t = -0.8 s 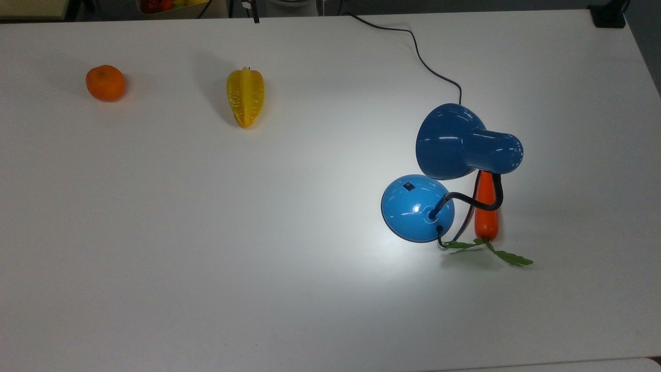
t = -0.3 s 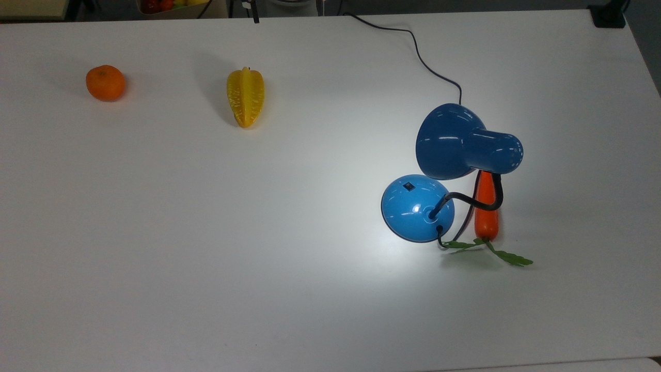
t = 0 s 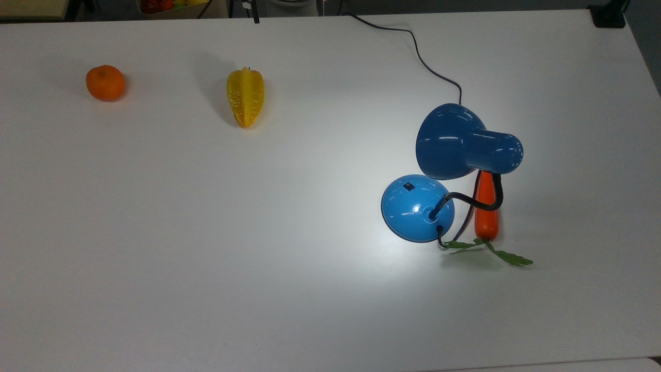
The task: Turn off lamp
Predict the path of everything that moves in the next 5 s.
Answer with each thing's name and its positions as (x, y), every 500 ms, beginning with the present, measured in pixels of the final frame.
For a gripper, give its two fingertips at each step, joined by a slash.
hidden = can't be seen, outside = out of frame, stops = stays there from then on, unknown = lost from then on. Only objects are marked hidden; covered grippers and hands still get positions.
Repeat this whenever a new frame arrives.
gripper: (260, 21)/(317, 16) (267, 23)/(317, 18) (284, 29)/(303, 26) (294, 31)/(295, 31) (312, 41)/(312, 41) (336, 81)/(337, 81) (363, 117)/(363, 116) (383, 144)/(383, 144) (398, 163)/(399, 163) (406, 181)/(406, 181) (405, 187)/(406, 186)

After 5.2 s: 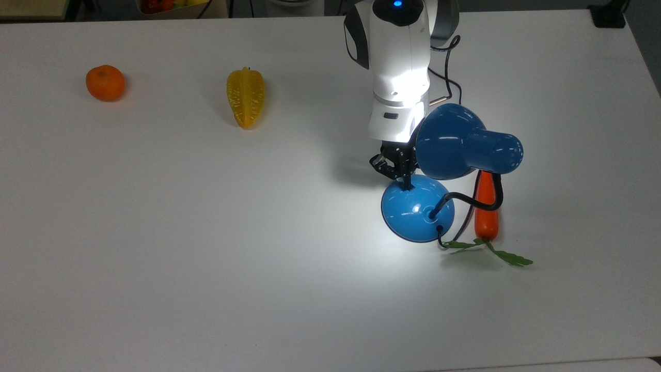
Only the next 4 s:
gripper: (405, 187)/(405, 187) (404, 187)/(405, 187) (404, 187)/(405, 187) (401, 184)/(401, 184) (385, 151)/(387, 150) (342, 95)/(376, 84) (315, 34)/(366, 26) (274, 12)/(329, 8) (249, 20)/(305, 13)

